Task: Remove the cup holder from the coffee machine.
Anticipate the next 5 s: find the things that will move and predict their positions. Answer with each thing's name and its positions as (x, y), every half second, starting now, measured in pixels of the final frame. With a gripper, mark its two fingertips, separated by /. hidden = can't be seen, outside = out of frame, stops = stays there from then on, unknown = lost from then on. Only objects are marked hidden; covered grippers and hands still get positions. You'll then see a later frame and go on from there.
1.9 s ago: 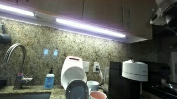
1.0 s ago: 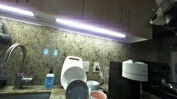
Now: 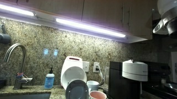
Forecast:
gripper: outside (174, 74)/(176, 68) (175, 83)/(174, 78) (175, 87)/(172, 84) (175, 87)/(171, 86) outside outside outside outside outside outside

